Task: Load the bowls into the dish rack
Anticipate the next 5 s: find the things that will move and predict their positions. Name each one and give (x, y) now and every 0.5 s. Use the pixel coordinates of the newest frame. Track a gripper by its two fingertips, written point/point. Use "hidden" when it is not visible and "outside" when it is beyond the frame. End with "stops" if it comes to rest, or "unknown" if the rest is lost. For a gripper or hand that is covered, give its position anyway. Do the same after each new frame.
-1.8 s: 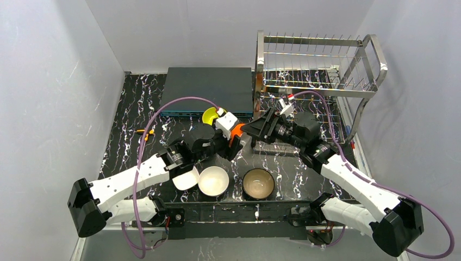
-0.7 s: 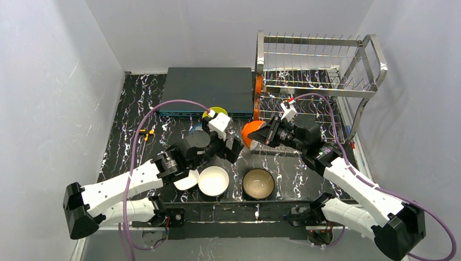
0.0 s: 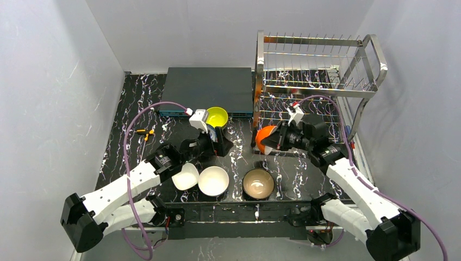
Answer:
orange bowl: (266, 139) (273, 132) (272, 121) (270, 112) (268, 104) (267, 96) (267, 94) (267, 97) (267, 98) (268, 98) (272, 96)
robot's left gripper: (214, 141)/(233, 144) (215, 145)/(233, 148) (217, 148)/(235, 151) (221, 149)/(238, 154) (223, 151)/(239, 157) (224, 152)/(240, 157) (225, 151)/(241, 156) stops
robot's right gripper: (262, 141)/(262, 141) (272, 131)/(272, 131) (272, 119)/(272, 119) (270, 108)/(270, 108) (269, 97)/(269, 97) (266, 92)/(266, 92) (265, 90)/(265, 90) (268, 92)/(268, 92) (267, 95)/(267, 95) (266, 103)/(270, 109) (267, 109)/(268, 111)

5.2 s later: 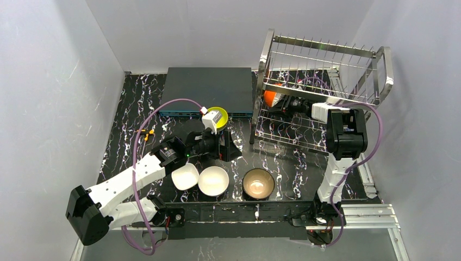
orange bowl: (273, 95) (273, 100) (274, 106) (274, 110) (274, 111) (276, 112) (277, 114) (274, 114) (262, 112) (262, 114) (264, 125)
metal two-tier dish rack: (318, 92) (320, 95) (320, 100) (321, 103) (322, 105) (324, 107) (323, 111) (320, 111) (312, 102) stops
robot's left gripper: (225, 148)/(241, 153) (223, 146)/(240, 151) (226, 143)/(243, 148) (235, 130)/(253, 136) (249, 117)/(264, 125) (263, 114)/(266, 116) (257, 111)/(261, 113) (252, 112)/(256, 113) (248, 115)/(252, 116) stops
robot's right gripper: (269, 110)/(271, 112) (267, 110)/(271, 116) (266, 121)/(267, 123) (268, 130)/(268, 130) (268, 131)/(269, 131) (269, 131)/(270, 131) (269, 135)/(272, 137) (267, 136)/(267, 136) (263, 118)/(264, 118) (261, 120)/(266, 122) (259, 132)/(265, 132)

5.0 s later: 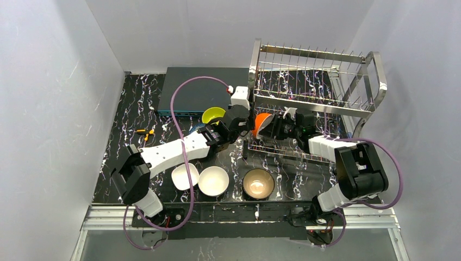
orange bowl: (264, 125) (261, 131) (259, 132) (259, 132) (258, 132) (258, 131) (258, 130) (258, 129) (259, 127) (263, 124) (261, 116)
robot's right gripper: (260, 133)/(265, 133) (262, 141)/(269, 142) (264, 139)/(272, 142) (261, 134)/(266, 136) (257, 133)/(258, 133) (258, 129)/(258, 129) (258, 128)/(258, 128) (258, 127)/(258, 127) (258, 126)/(258, 126) (266, 122)/(266, 122) (260, 114)/(260, 114)

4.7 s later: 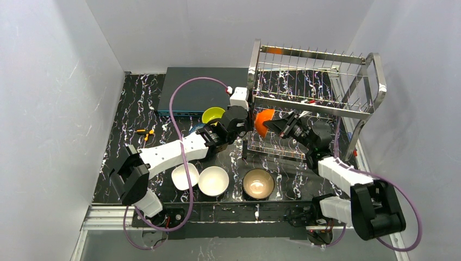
orange bowl: (264, 123) (260, 114) stops
robot's left gripper: (248, 115)/(253, 115) (248, 115)/(253, 115) (248, 115)/(253, 116) (248, 115)/(253, 116) (248, 115)/(253, 116) (248, 116)/(253, 116) (249, 116)/(253, 116) (249, 116)/(253, 116) (249, 116)/(254, 116) (248, 117)/(255, 118) (241, 121)/(261, 123)
robot's right gripper: (265, 121)/(265, 121) (258, 109)/(258, 109) (260, 109)/(260, 109) (262, 108)/(262, 108) (263, 107)/(263, 107) (261, 114)/(267, 117) (262, 123)/(269, 128) (254, 137)/(260, 140) (255, 150)/(262, 150) (259, 154)/(268, 153) (262, 157)/(271, 156)

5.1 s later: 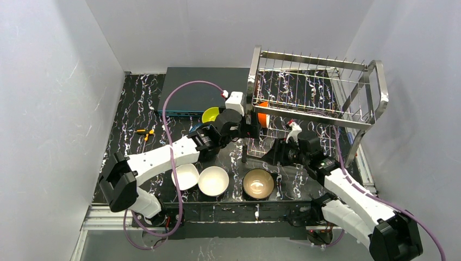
orange bowl: (262, 114) (262, 120) (262, 120) (265, 118) (272, 111) (273, 108) stops
robot's left gripper: (239, 121)/(260, 124) (229, 133)/(249, 137) (245, 139)/(252, 141) (247, 133)/(251, 134) (249, 121)/(253, 122) (248, 115)/(252, 116) (245, 112)/(249, 113) (241, 116)/(247, 117) (242, 116)/(247, 116) (242, 116)/(248, 116) (228, 121)/(246, 120)
robot's right gripper: (262, 159)/(271, 159) (260, 165)/(269, 165) (258, 165)/(267, 164) (254, 160)/(262, 160) (252, 150)/(260, 150) (248, 148)/(257, 146) (250, 146)/(254, 145) (252, 146)/(252, 146) (244, 180)/(244, 180) (244, 186)/(244, 186) (251, 187)/(251, 187)

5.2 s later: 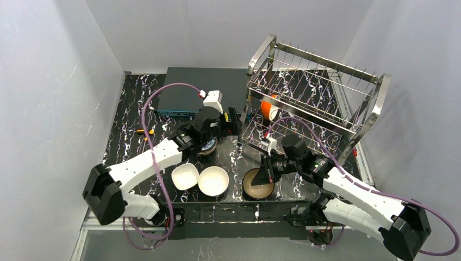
robot's left gripper: (223, 123)/(241, 122) (234, 148)/(247, 152) (262, 165)/(269, 167) (274, 158)/(280, 159) (260, 144)/(265, 145) (240, 145)/(253, 147) (219, 152)/(236, 153) (217, 158)/(235, 158) (219, 159)/(237, 158) (224, 161)/(240, 159) (226, 164)/(242, 162)
robot's right gripper: (251, 183)/(251, 183) (245, 177)/(245, 177) (245, 177)/(245, 177) (244, 176)/(244, 176) (245, 178)/(245, 178) (254, 183)/(258, 182) (263, 179)/(273, 178) (268, 186)/(273, 185) (264, 180)/(278, 178) (266, 183)/(277, 182) (269, 186)/(270, 186)

